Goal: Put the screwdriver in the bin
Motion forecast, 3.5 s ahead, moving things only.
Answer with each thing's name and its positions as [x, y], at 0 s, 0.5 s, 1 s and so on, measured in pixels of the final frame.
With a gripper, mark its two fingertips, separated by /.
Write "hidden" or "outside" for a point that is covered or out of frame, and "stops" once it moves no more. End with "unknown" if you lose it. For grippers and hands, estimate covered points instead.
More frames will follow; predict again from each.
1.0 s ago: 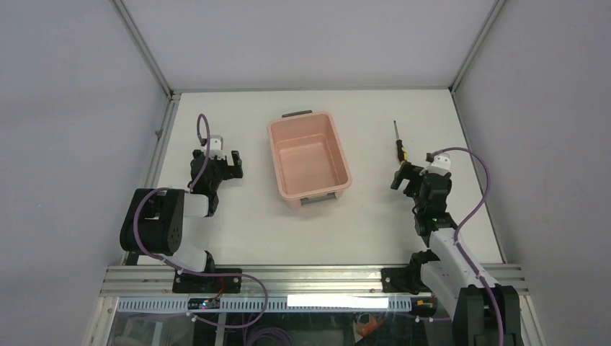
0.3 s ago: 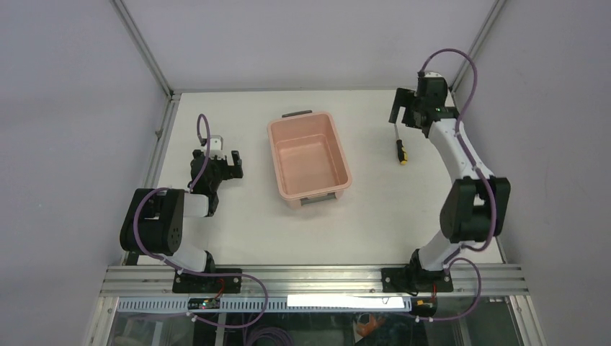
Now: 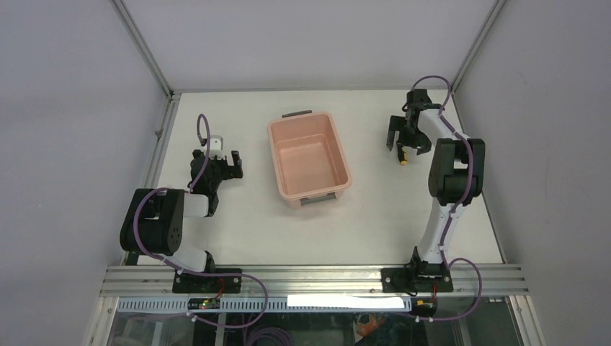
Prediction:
black and yellow screwdriver: [400, 144] [403, 146] [409, 121] [366, 108] [308, 127] [302, 162] [304, 170] [304, 170]
robot's right gripper: [392, 149]/[418, 153] [404, 155]/[407, 156] [411, 134]/[417, 135] [358, 111]/[366, 110] [310, 139]/[317, 137] [306, 176]/[313, 173] [308, 184]/[314, 181] [297, 159]/[319, 151]

